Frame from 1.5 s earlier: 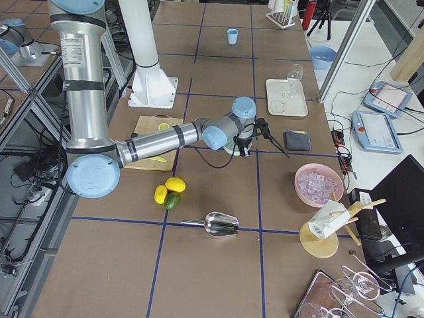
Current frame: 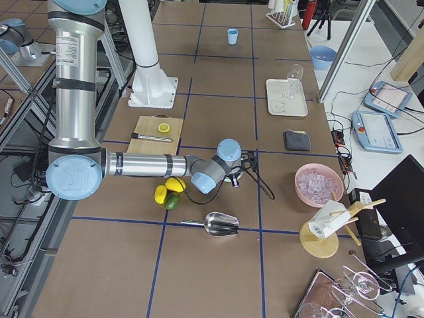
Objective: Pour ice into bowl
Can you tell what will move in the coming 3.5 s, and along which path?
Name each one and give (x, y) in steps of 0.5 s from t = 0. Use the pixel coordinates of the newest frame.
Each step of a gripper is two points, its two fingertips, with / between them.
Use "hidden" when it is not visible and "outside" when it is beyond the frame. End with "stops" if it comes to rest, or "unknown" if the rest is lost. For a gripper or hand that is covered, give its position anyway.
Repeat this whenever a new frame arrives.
robot's right gripper: (233, 178)/(234, 181) (235, 170)/(239, 183) (242, 187)/(248, 207) (243, 197)/(250, 219) (241, 200)/(246, 222) (238, 202)/(243, 225) stops

